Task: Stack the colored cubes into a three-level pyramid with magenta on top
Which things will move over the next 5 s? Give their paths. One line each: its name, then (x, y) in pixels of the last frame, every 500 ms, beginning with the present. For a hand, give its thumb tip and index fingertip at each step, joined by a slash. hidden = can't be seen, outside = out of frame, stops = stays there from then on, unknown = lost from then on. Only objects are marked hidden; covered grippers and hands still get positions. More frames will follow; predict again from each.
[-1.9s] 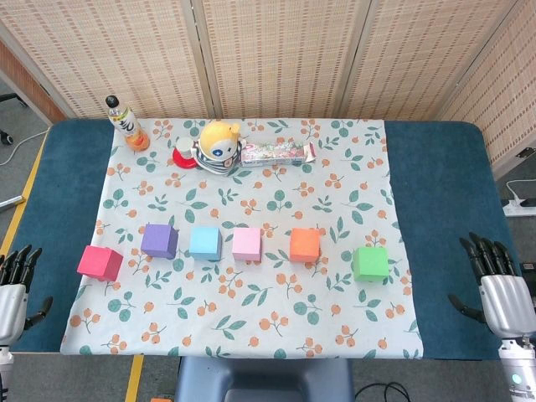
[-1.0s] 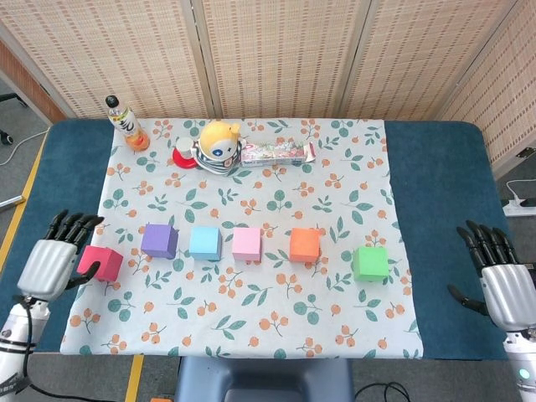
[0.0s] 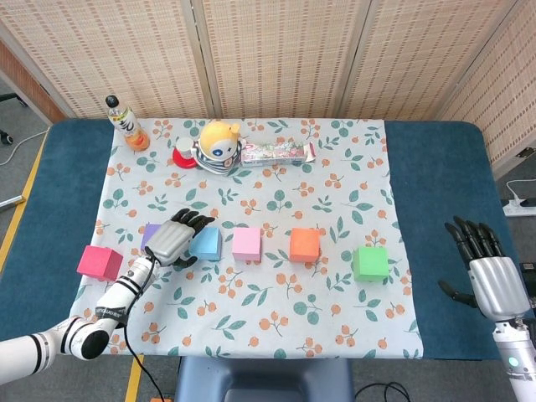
light blue cube: (205, 243) (205, 243) (206, 243) (212, 242) (218, 241) stops
left robot hand: (196, 258)/(214, 219) (202, 257)/(219, 220) (207, 257)/(225, 220) (214, 256)/(231, 219) (218, 255)/(235, 219) (221, 255)/(237, 219) (220, 257)/(236, 220) (207, 256)/(224, 216) (169, 250)/(184, 205) (157, 257)/(172, 213) (153, 260)/(167, 214)
right robot hand: (439, 281)/(445, 224) (442, 282)/(449, 225) (445, 283)/(453, 225) (449, 282)/(459, 225) (452, 282)/(462, 224) (454, 282)/(464, 224) (451, 283)/(460, 225) (422, 283)/(423, 227) (354, 273)/(345, 223) (317, 263)/(309, 218) (306, 259)/(297, 220)

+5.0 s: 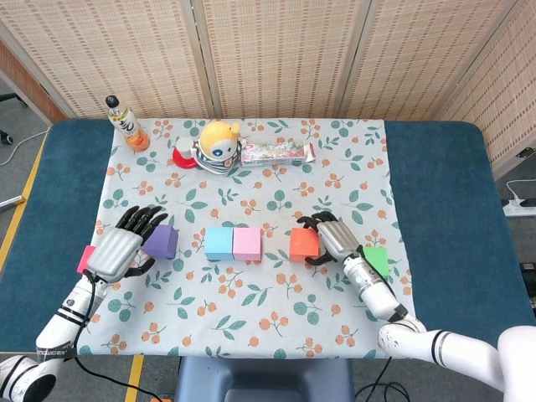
orange cube: (304, 245) (294, 244) (280, 244) (276, 244) (275, 244) stops
left robot hand: (153, 260)/(167, 214) (153, 258)/(167, 213) (153, 257)/(167, 212) (153, 257)/(166, 212) (153, 257)/(166, 212) (154, 257)/(167, 213) (154, 257)/(167, 213) (149, 255)/(161, 210) (146, 255)/(158, 210) stops
right robot hand: (306, 259)/(297, 220) (296, 258)/(286, 219) (282, 257)/(271, 219) (279, 257)/(269, 219) (278, 257)/(267, 219) (277, 257)/(266, 214) (277, 261)/(265, 214) (284, 259)/(272, 209) (289, 249)/(281, 202) (290, 244)/(283, 197) (289, 244)/(281, 198)

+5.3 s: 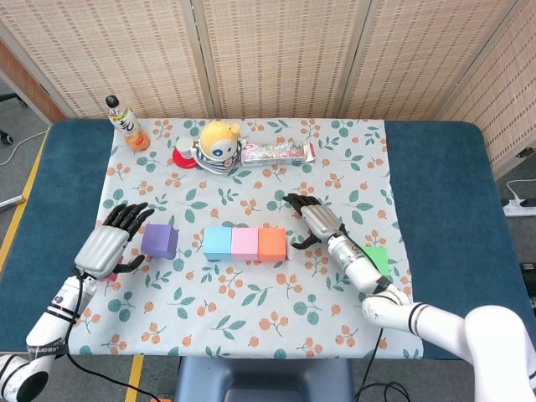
purple cube: (159, 241) (159, 241) (159, 241) (159, 241) (165, 236) (185, 225) (213, 224) (224, 232) stops
left robot hand: (143, 255)/(153, 210) (146, 255)/(158, 211) (160, 255)/(174, 212) (156, 253)/(169, 215) (154, 248)/(162, 215) (174, 238)/(180, 206) (202, 237)/(209, 204) (214, 244)/(222, 204) (215, 247)/(227, 204) (215, 248)/(234, 208) (219, 247)/(234, 213)
right robot hand: (292, 245)/(283, 198) (310, 250)/(297, 198) (361, 244)/(356, 185) (379, 252)/(378, 192) (385, 255)/(384, 196) (391, 255)/(392, 196) (398, 257)/(401, 197) (401, 258)/(405, 197) (403, 257)/(407, 197) (405, 255)/(410, 195) (407, 254)/(412, 193)

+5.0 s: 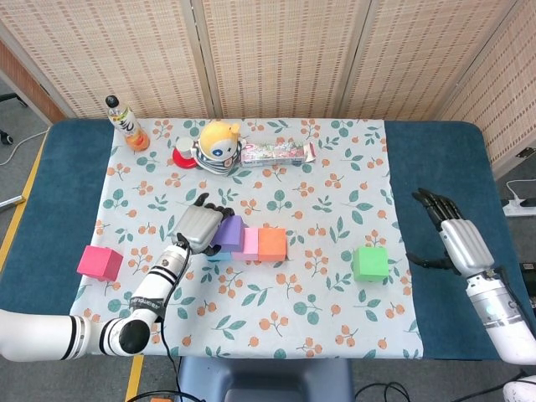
left robot hand: (219, 247)/(234, 213) (220, 247)/(233, 213) (221, 248)/(232, 214) (222, 249)/(233, 214) (222, 249)/(234, 214) (222, 249)/(234, 213) (221, 250)/(235, 209) (205, 247)/(218, 201) (171, 241)/(179, 193) (151, 244)/(156, 196) (142, 245)/(144, 197)
right robot hand: (407, 254)/(412, 193) (407, 254)/(412, 194) (407, 255)/(412, 194) (407, 255)/(412, 194) (407, 255)/(412, 195) (408, 255)/(413, 195) (408, 256)/(413, 195) (407, 264)/(411, 205) (399, 281)/(398, 226) (383, 283)/(375, 236) (376, 281)/(365, 242)

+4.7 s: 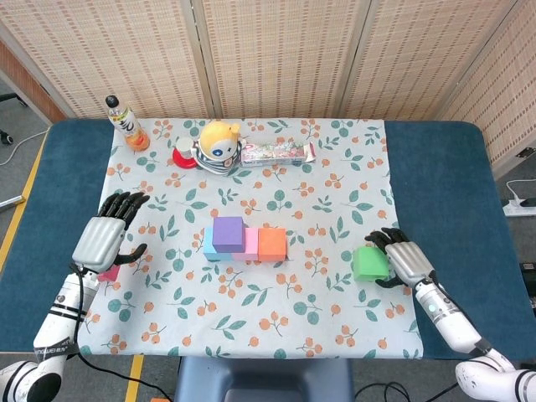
green cube: (370, 264) (370, 264) (343, 245) (300, 236) (277, 235) (266, 234) (264, 235) stops
left robot hand: (146, 245)/(149, 197) (139, 245)/(140, 197) (132, 249)/(136, 205) (137, 256)/(144, 215) (139, 261)/(147, 220) (140, 264)/(148, 223) stops
right robot hand: (376, 281)/(365, 238) (375, 281)/(365, 244) (348, 261)/(338, 223) (306, 252)/(294, 214) (282, 250)/(269, 213) (271, 250)/(258, 214) (269, 250)/(256, 214) stops

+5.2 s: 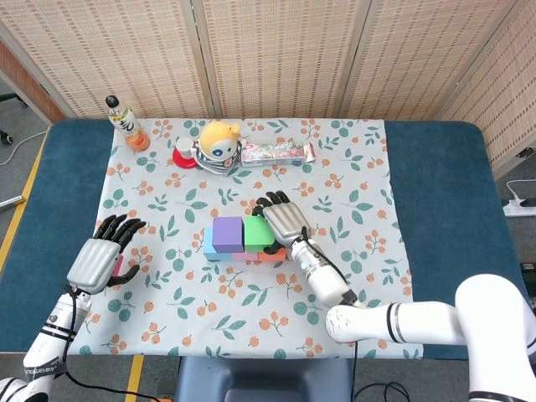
left robot hand: (138, 265)/(146, 224) (138, 266)/(145, 224) (140, 266)/(148, 224) (143, 265)/(153, 224) (163, 267)/(179, 228) (182, 269)/(200, 232) (189, 272)/(208, 236) (192, 273)/(211, 237) (194, 273)/(214, 238) (194, 274)/(213, 239) (187, 273)/(207, 237)
right robot hand: (264, 250)/(253, 213) (263, 251)/(251, 213) (272, 247)/(260, 202) (286, 240)/(276, 186) (291, 234)/(283, 180) (282, 233)/(274, 181) (277, 233)/(269, 182) (275, 234)/(265, 183) (275, 234)/(265, 183) (274, 234)/(264, 184) (280, 237)/(270, 185)

